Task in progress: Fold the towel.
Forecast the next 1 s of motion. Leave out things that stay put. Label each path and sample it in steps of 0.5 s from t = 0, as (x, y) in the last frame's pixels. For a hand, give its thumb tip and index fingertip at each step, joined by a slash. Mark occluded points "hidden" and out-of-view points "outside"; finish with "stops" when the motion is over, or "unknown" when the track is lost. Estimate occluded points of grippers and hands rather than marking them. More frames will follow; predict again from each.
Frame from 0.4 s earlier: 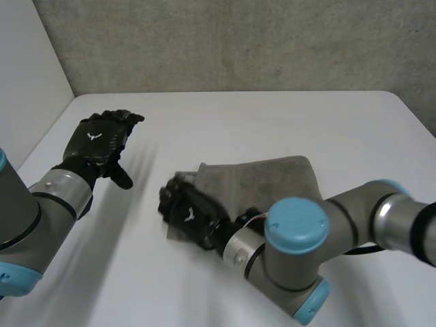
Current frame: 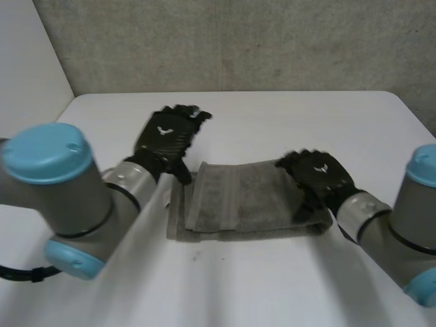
gray towel: (248, 202) (245, 200) (220, 204)
left hand: (187, 181)/(211, 116) (188, 218)/(208, 158) (118, 189)/(129, 120)
right hand: (296, 219)/(277, 164) (320, 193)/(305, 160) (181, 242)/(157, 228)

